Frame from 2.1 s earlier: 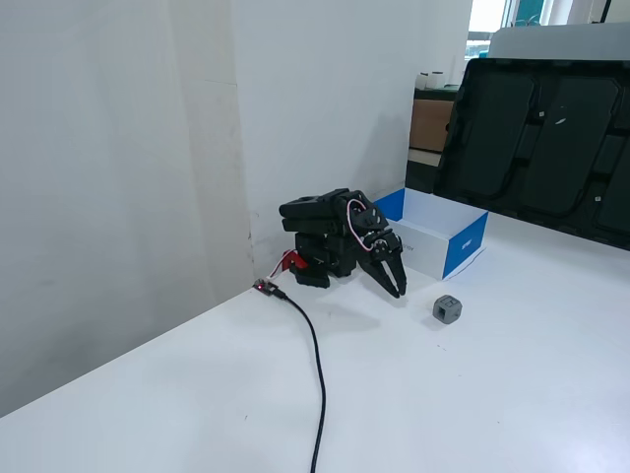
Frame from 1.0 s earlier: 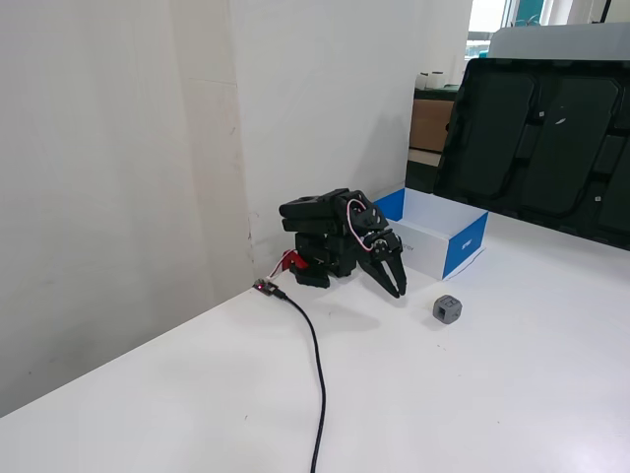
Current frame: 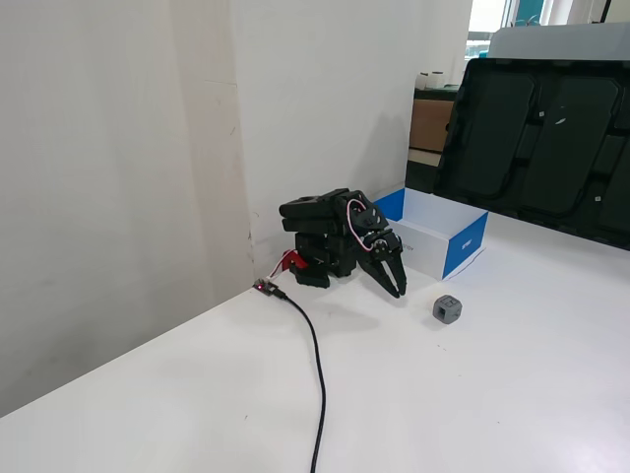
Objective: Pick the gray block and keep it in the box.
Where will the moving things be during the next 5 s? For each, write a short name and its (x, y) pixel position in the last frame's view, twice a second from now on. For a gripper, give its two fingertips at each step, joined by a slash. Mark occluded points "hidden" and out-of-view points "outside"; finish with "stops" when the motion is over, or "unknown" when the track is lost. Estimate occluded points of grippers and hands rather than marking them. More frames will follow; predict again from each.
gripper: (400, 297)/(400, 297) (400, 297)/(400, 297) (401, 296)/(401, 296) (401, 294)/(401, 294) (409, 281)/(409, 281) (418, 282)/(418, 282) (430, 277)/(437, 278) (433, 289)/(452, 296) (437, 295)/(458, 303) (438, 304)/(458, 314) (437, 309)/(450, 316)

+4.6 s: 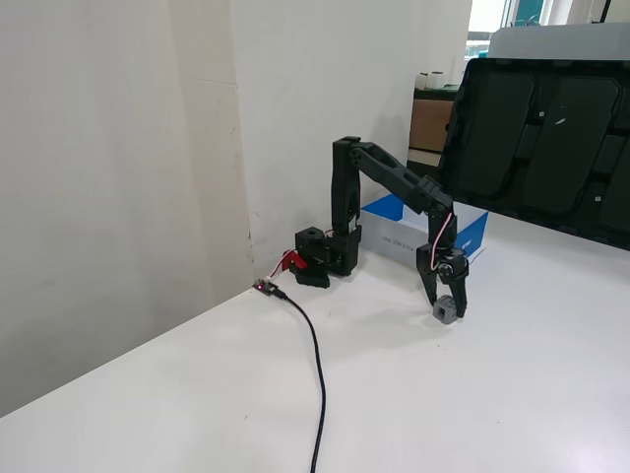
gray block: (446, 309) (446, 306) (463, 285) (476, 238) (461, 201) (442, 194) (431, 194) hidden hidden hidden hidden
gripper: (438, 307)/(457, 316) (437, 309)/(449, 316) (458, 289)/(472, 294) (471, 247)/(487, 245) (454, 209)/(467, 203) (428, 208)/(440, 203) (423, 206)/(436, 199) (431, 211)/(432, 211) (439, 243)/(439, 243) (417, 279)/(417, 279) (407, 288)/(407, 288)

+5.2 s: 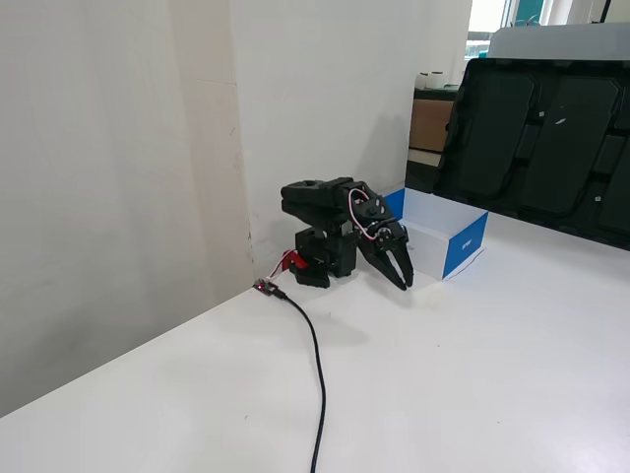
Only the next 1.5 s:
gripper: (409, 288)/(409, 288) (402, 295)/(403, 295) stops

